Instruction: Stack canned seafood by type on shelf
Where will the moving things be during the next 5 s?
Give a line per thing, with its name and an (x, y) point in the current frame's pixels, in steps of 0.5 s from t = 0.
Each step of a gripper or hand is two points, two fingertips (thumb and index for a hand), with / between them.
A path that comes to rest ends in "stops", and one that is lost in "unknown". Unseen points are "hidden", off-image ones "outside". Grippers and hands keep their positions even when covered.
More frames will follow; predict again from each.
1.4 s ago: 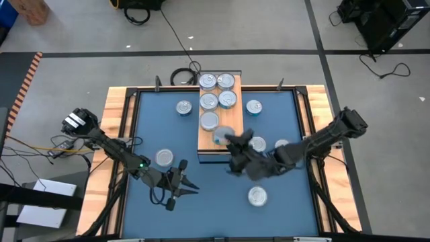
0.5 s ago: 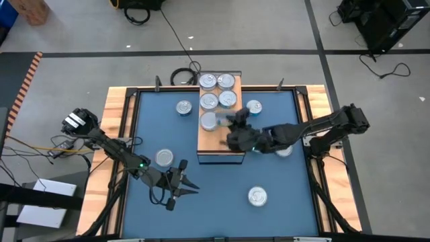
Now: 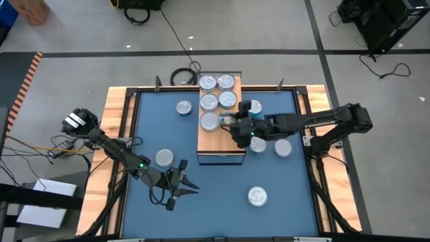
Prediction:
robot's left gripper: (199, 189)/(198, 193) (199, 189)/(198, 193) (199, 189)/(198, 193) (199, 189)/(198, 193) (199, 189)/(198, 193) (199, 189)/(198, 193) (196, 182)/(195, 186) (186, 175)/(185, 178) (184, 173)/(184, 176) (187, 174)/(187, 175) (190, 175)/(190, 175)
robot's right gripper: (230, 122)/(230, 115) (229, 122)/(229, 112) (229, 130)/(229, 117) (230, 123)/(230, 119) (230, 118)/(231, 117) (229, 123)/(229, 123) (230, 125)/(230, 123) (229, 132)/(229, 131) (224, 138)/(224, 138) (230, 147)/(230, 147) (230, 152)/(230, 152)

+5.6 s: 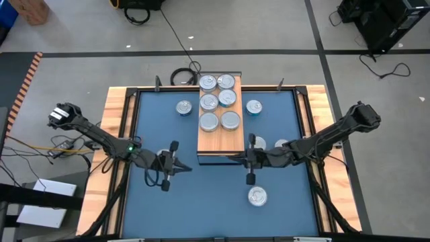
silver can with blue label: (257, 145) (257, 145) (257, 145) (257, 145) (257, 145) (257, 145) (257, 145) (257, 146) (257, 156) (255, 165) (253, 173)
robot's left gripper: (192, 170)/(192, 170) (192, 170)/(192, 170) (192, 170)/(192, 170) (191, 170)/(191, 170) (191, 173)/(191, 173) (195, 174)/(195, 174) (195, 174)/(195, 174) (195, 174)/(195, 174) (195, 174)/(195, 174) (195, 175)/(195, 175) (192, 182)/(192, 182)
robot's right gripper: (228, 158)/(228, 158) (230, 160)/(230, 160) (230, 161)/(230, 161) (232, 163)/(232, 163) (244, 169)/(244, 168) (264, 162)/(264, 162) (268, 151)/(268, 151) (263, 145)/(263, 145) (266, 164)/(266, 164) (271, 159)/(271, 158) (262, 176)/(262, 176)

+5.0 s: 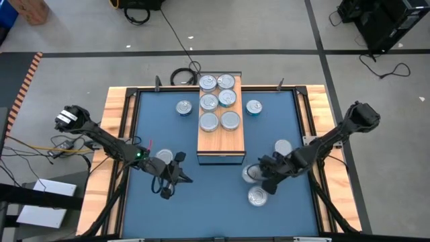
silver can with blue label: (253, 173) (251, 175) (250, 176) (249, 177) (242, 179) (236, 181) (230, 183) (225, 185) (222, 186) stops
robot's left gripper: (192, 182)/(192, 182) (192, 183)/(192, 184) (192, 186)/(191, 187) (192, 188)/(192, 188) (193, 188)/(193, 188) (193, 188)/(193, 188) (194, 185)/(194, 185) (196, 186)/(196, 186) (204, 187)/(204, 187) (212, 192)/(212, 193) (217, 193)/(215, 197)
robot's right gripper: (262, 176)/(262, 176) (258, 168)/(259, 168) (253, 173)/(253, 173) (261, 174)/(262, 174) (244, 188)/(244, 188) (250, 183)/(250, 183) (239, 180)/(239, 180) (235, 184)/(235, 183) (230, 183)/(230, 183) (228, 184)/(228, 184) (233, 190)/(232, 187)

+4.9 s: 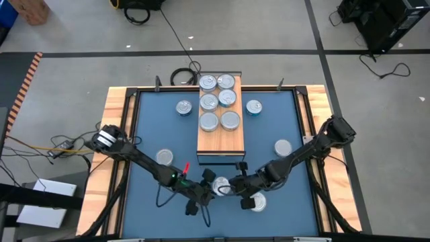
robot's left gripper: (216, 194)/(215, 197) (215, 189)/(213, 193) (216, 189)/(214, 191) (215, 193)/(215, 193) (214, 189)/(214, 189) (217, 186)/(217, 186) (220, 184)/(220, 184) (221, 182)/(221, 182) (221, 183)/(221, 183) (222, 184)/(222, 187) (210, 190)/(208, 197)
robot's right gripper: (232, 189)/(231, 187) (233, 190)/(233, 187) (232, 190)/(231, 187) (233, 189)/(232, 186) (233, 190)/(233, 181) (231, 191)/(230, 179) (231, 192)/(231, 179) (226, 190)/(226, 176) (224, 186)/(224, 173) (223, 187)/(224, 182) (224, 191)/(223, 185)

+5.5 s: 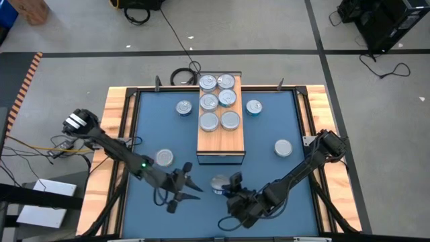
silver can with blue label: (220, 185) (218, 176) (215, 167) (215, 150) (220, 122) (226, 94) (226, 83) hidden hidden hidden hidden
robot's left gripper: (203, 192)/(200, 198) (190, 183)/(188, 190) (189, 185)/(186, 191) (193, 177)/(190, 183) stops
robot's right gripper: (224, 194)/(223, 188) (224, 196)/(221, 191) (219, 193)/(216, 188) (219, 156)/(217, 151) (225, 131)/(223, 126) (227, 96)/(226, 90) (226, 82)/(225, 77) (228, 81)/(228, 76) (226, 84)/(225, 77) (224, 83)/(224, 82) (221, 85)/(221, 84)

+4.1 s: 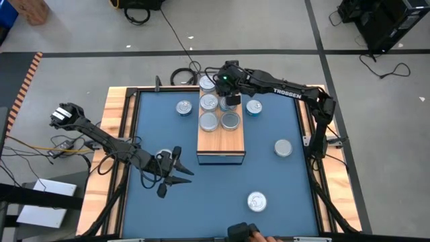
human hand on the right: (249, 239)/(255, 233) (250, 240)/(255, 234) (251, 241)/(255, 236) (252, 241)/(255, 237) outside outside outside (260, 240)/(264, 233) outside outside outside
robot's left gripper: (193, 175)/(191, 182) (193, 175)/(191, 182) (193, 175)/(191, 182) (193, 175)/(191, 182) (193, 175)/(191, 182) (193, 175)/(191, 182) (194, 173)/(192, 179) (194, 172)/(192, 178) (197, 149)/(198, 153) (190, 110)/(190, 110) (191, 92)/(191, 92)
robot's right gripper: (225, 85)/(225, 78) (223, 84)/(223, 83) (220, 82)/(220, 81) (226, 83)/(226, 83) (226, 87)/(226, 87) (226, 88)/(226, 88) (227, 85)/(227, 85) (230, 83)/(230, 83) (231, 80)/(231, 79) (228, 80)/(228, 80) (225, 79)/(225, 79)

